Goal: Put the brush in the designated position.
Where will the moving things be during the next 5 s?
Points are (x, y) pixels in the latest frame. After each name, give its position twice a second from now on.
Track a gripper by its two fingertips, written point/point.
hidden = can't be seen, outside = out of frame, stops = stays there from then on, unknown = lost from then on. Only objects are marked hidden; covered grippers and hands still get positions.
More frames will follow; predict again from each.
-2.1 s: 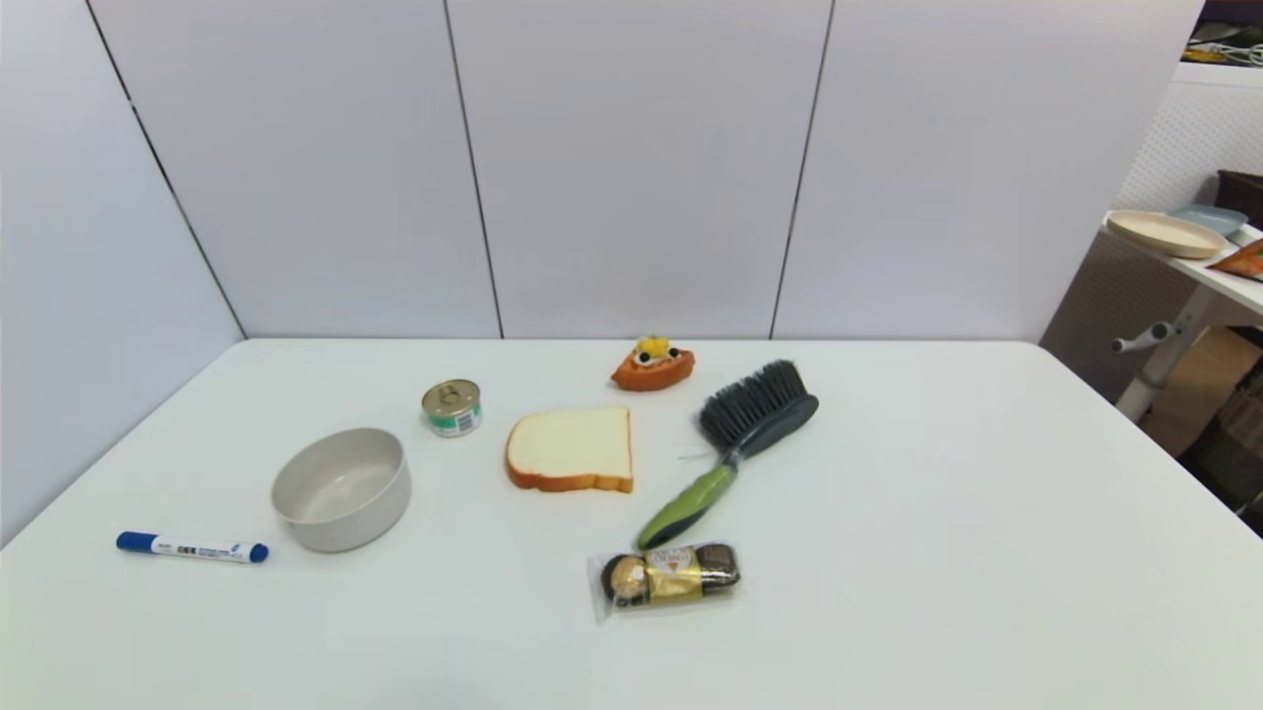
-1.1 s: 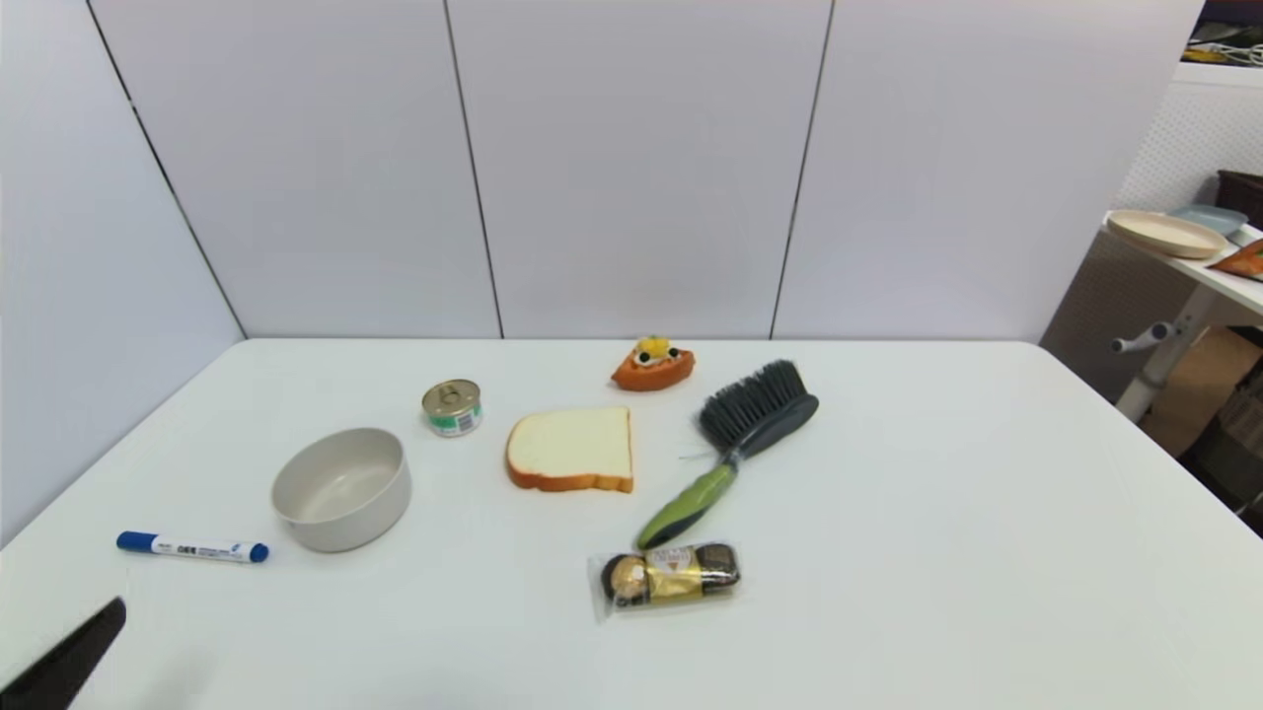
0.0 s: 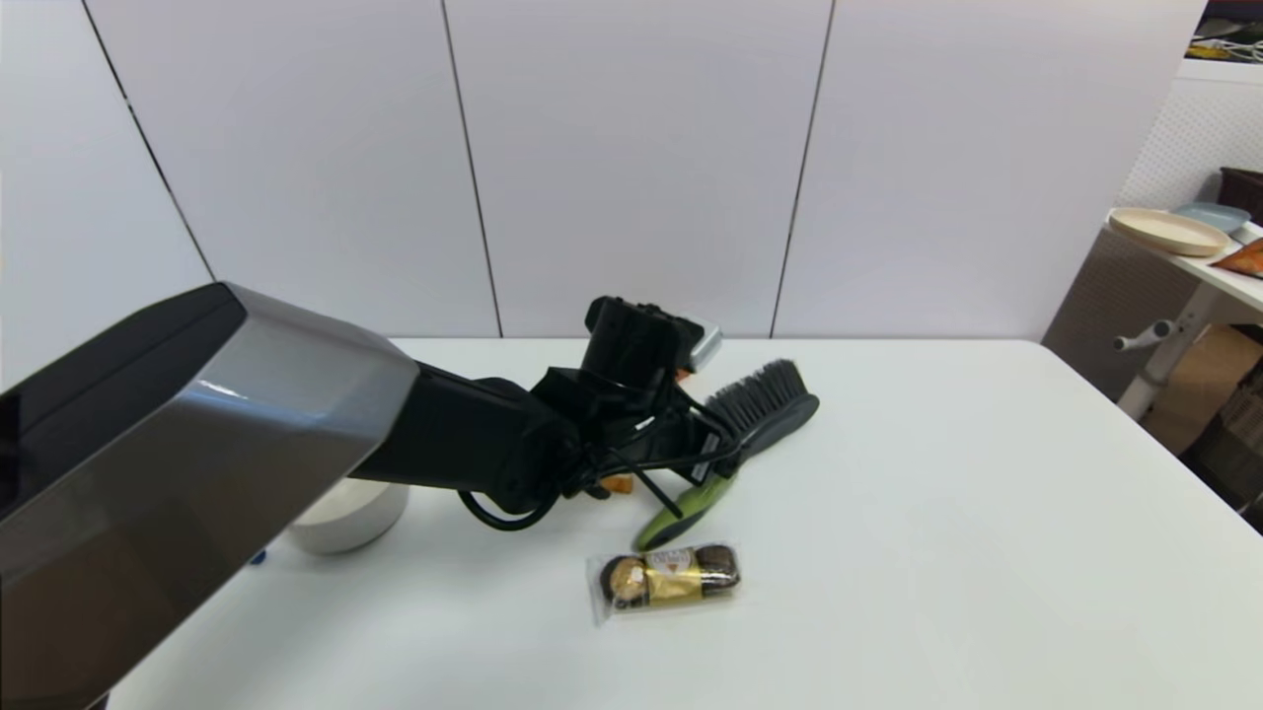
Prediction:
green-handled black brush: (734, 446) (734, 446) (733, 445) (724, 439) (728, 419) (742, 346) (559, 247) (376, 147) (337, 216) (377, 298) (401, 381)
robot's left gripper: (676, 392)/(755, 437) (674, 442)/(747, 490) (699, 453)/(753, 490) (719, 459)/(736, 470) (722, 447)/(740, 458) (751, 378)/(772, 388) (660, 233)/(681, 244) (401, 171)/(419, 184) (323, 234)/(334, 249) (368, 318)/(373, 333) (389, 412)/(389, 428)

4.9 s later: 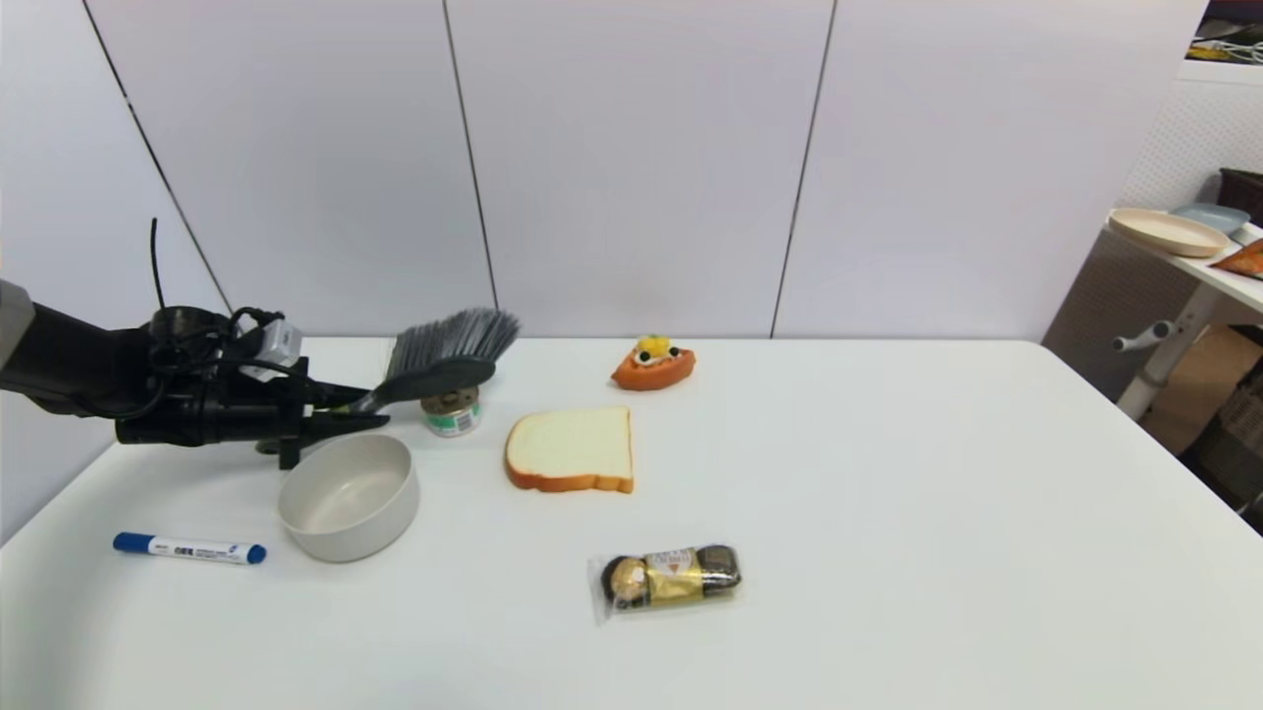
green-handled black brush: (403, 379) (394, 394) (385, 410) (383, 422) stops
robot's left gripper: (390, 401)/(391, 416) (372, 442)/(369, 458) (368, 429)/(366, 442) (365, 412)/(361, 449) (319, 372)/(326, 418) (217, 341)/(274, 372) (88, 343)/(193, 378) outside/(60, 606) outside outside outside

